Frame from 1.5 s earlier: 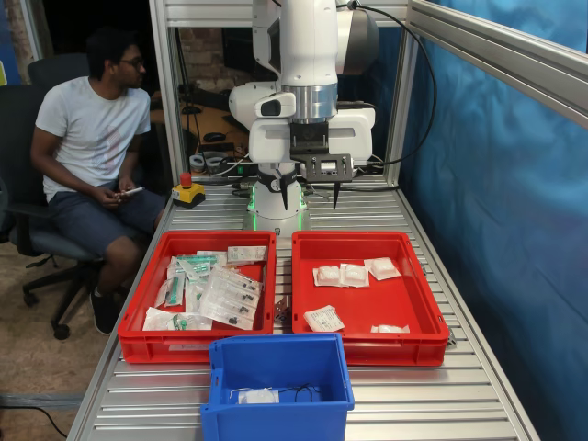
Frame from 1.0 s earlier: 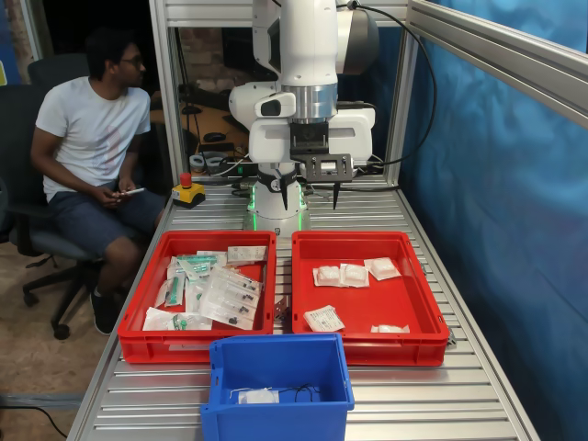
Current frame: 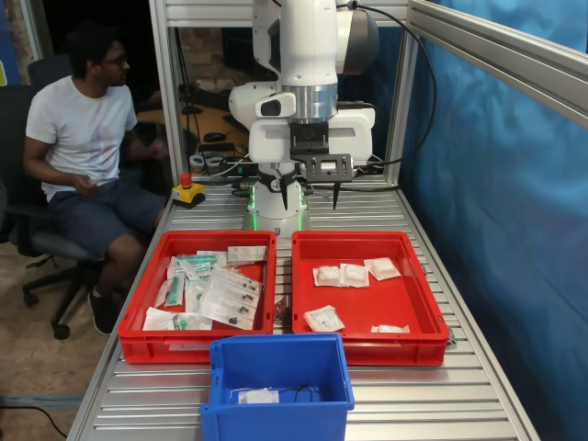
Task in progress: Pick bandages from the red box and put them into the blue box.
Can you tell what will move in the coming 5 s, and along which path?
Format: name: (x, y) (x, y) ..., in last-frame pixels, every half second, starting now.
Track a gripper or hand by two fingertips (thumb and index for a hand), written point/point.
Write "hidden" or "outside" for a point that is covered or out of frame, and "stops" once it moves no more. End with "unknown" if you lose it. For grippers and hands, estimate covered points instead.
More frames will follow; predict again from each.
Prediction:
white pen: (92, 186) (84, 190) (75, 195) (67, 199) (67, 198) (80, 191) hidden hidden hidden hidden hidden
hand on the left: (96, 186)/(93, 192) (82, 189)/(78, 195) (68, 192)/(63, 199) (50, 198)/(44, 204) (27, 207)/(17, 214) (27, 207)/(8, 219) stops
hand on the right: (158, 142)/(165, 152) (130, 163)/(135, 171) (102, 183)/(105, 190) (77, 199)/(79, 205) (75, 197)/(77, 203) (80, 191)/(82, 197) (85, 191)/(89, 197) stops
gripper: (286, 200)/(332, 200) (286, 200)/(332, 200) (286, 200)/(332, 200) (287, 204)/(333, 204) (290, 234)/(335, 234) (295, 253)/(340, 253) (302, 266)/(347, 265) (314, 267)/(360, 266) (331, 269)/(376, 266) (329, 281)/(372, 278) (320, 286)/(362, 284)

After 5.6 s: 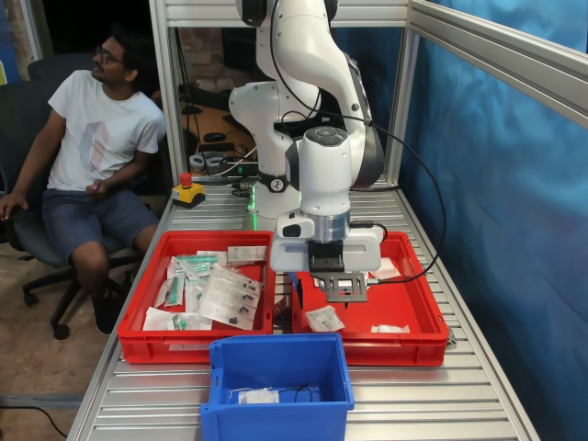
white pen: hidden (79, 189) (79, 192) (78, 195) (78, 198) (80, 204) (81, 208) (83, 208) (89, 209) (104, 211) (112, 213)
hand on the left: (27, 207)/(8, 219) (79, 186)/(74, 197) (83, 188)/(78, 202) (83, 190)/(80, 205) (84, 192)/(80, 207) (85, 198)/(82, 213) (86, 200)/(81, 214) (86, 201)/(84, 216) (103, 192)/(106, 205) (146, 168)/(159, 171) (172, 153)/(190, 152)
hand on the right: (87, 189)/(92, 195) (80, 191)/(79, 197) (80, 192)/(81, 199) (79, 194)/(81, 202) (80, 197)/(82, 204) (84, 202)/(87, 210) (85, 203)/(89, 212) (89, 204)/(92, 213) (93, 205)/(98, 213) (99, 205)/(105, 212) (103, 205)/(109, 211)
gripper: (302, 301)/(344, 300) (302, 304)/(344, 304) (308, 303)/(349, 303) (315, 306)/(356, 305) (316, 311)/(357, 309) (314, 310)/(354, 309) (313, 311)/(352, 310) (310, 320)/(349, 320) stops

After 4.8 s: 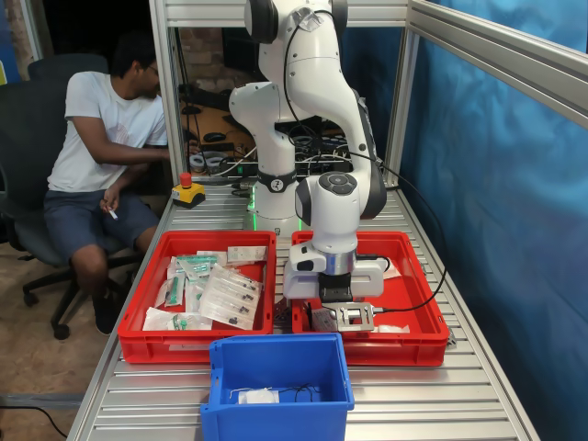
white bandage packet: (326, 321) (329, 320) (331, 319) (334, 318) (337, 318) (338, 317) (331, 307) (302, 269) (273, 232) (255, 229) (258, 291)
white pen: (112, 213) (112, 213) (111, 212) (110, 211) (108, 210) (107, 211) (107, 211) (107, 207) (107, 203) stops
hand on the left: (172, 153)/(190, 152) (175, 153)/(192, 150) (184, 152)/(195, 148) (191, 152)/(198, 145) (208, 148)/(220, 143) (208, 148)/(220, 143) (204, 150)/(215, 146) (186, 160)/(194, 161) (169, 170)/(173, 176) (158, 176)/(160, 185) (157, 176)/(159, 185)
gripper: (312, 321)/(350, 320) (313, 319)/(350, 318) (314, 318)/(351, 317) (318, 318)/(347, 317) (325, 318)/(341, 317) (330, 318)/(337, 318) (329, 306)/(336, 306) (333, 268)/(342, 268) (283, 216)/(293, 216) (253, 231)/(263, 232) (256, 303)/(266, 304)

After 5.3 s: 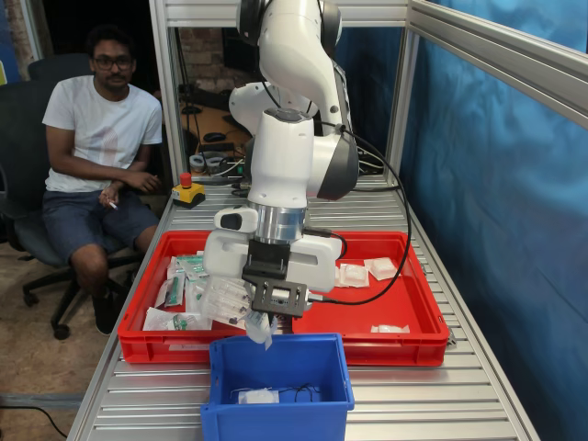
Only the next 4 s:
white bandage packet: (260, 328) (261, 332) (262, 347) (266, 401) stops
white pen: (111, 204) (109, 206) (100, 210) (102, 210) (104, 210) (112, 208) (123, 205) (124, 200) (83, 186)
hand on the left: (157, 176)/(159, 186) (109, 186)/(106, 194) (95, 209)/(93, 219) (98, 210)/(97, 219) (99, 209)/(99, 218) (106, 207)/(106, 216) (117, 204)/(116, 213) (118, 200)/(118, 209) (84, 191)/(83, 200)
hand on the right: (102, 198)/(109, 204) (99, 202)/(103, 209) (96, 207)/(99, 215) (101, 207)/(103, 213) (103, 205)/(106, 212) (135, 184)/(140, 190) (186, 150)/(193, 153) (227, 122)/(236, 124) (226, 121)/(235, 123)
gripper: (257, 322)/(267, 324) (258, 325)/(268, 327) (252, 323)/(275, 327) (242, 321)/(284, 329) (238, 308)/(288, 317) (246, 248)/(299, 254) (265, 215)/(316, 217) (276, 199)/(325, 199) (268, 210)/(314, 212)

